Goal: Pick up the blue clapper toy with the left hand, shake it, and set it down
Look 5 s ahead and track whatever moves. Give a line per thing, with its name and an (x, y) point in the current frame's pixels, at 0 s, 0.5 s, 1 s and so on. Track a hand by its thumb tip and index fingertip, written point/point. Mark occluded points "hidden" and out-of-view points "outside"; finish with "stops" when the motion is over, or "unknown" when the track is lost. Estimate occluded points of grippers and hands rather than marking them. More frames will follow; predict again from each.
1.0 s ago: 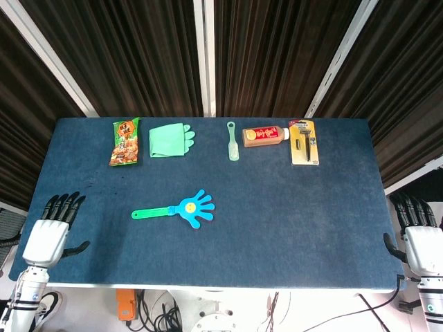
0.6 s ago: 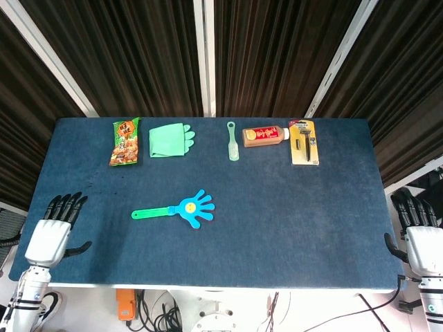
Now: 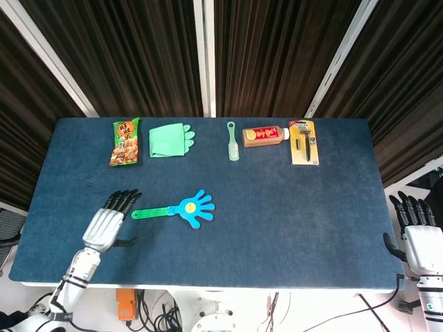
blue hand-shaped clapper toy: (178, 210) (178, 210) (178, 210) (178, 208) (179, 199) (176, 198) (175, 198) (175, 191) (164, 174) (145, 165) (180, 206)
left robot hand: (136, 239)/(141, 193) (162, 233)/(166, 195) (167, 224)/(169, 200) (166, 217)/(167, 202) (162, 211)/(166, 196) (159, 213)/(162, 199) (158, 213)/(160, 199) (156, 209)/(157, 196) (155, 200)/(155, 190) (151, 193)/(150, 184) (157, 211)/(160, 201)
right robot hand: (385, 233)/(390, 196) (395, 233)/(401, 195) stops

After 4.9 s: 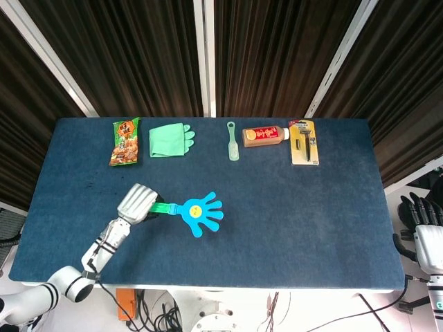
blue hand-shaped clapper toy: (184, 211) (153, 175) (152, 172) (178, 201) (167, 178) (150, 165) (169, 203) (180, 203) (191, 205) (201, 215) (201, 215)
left robot hand: (158, 213)/(161, 203) (151, 197)/(150, 188) (151, 196)/(149, 186) (155, 208)/(156, 197) (151, 197)/(149, 185) (147, 192)/(144, 183) (148, 208)/(150, 197) (155, 208)/(158, 197) (167, 211)/(169, 193) (154, 216)/(153, 173) (98, 234)/(94, 192)

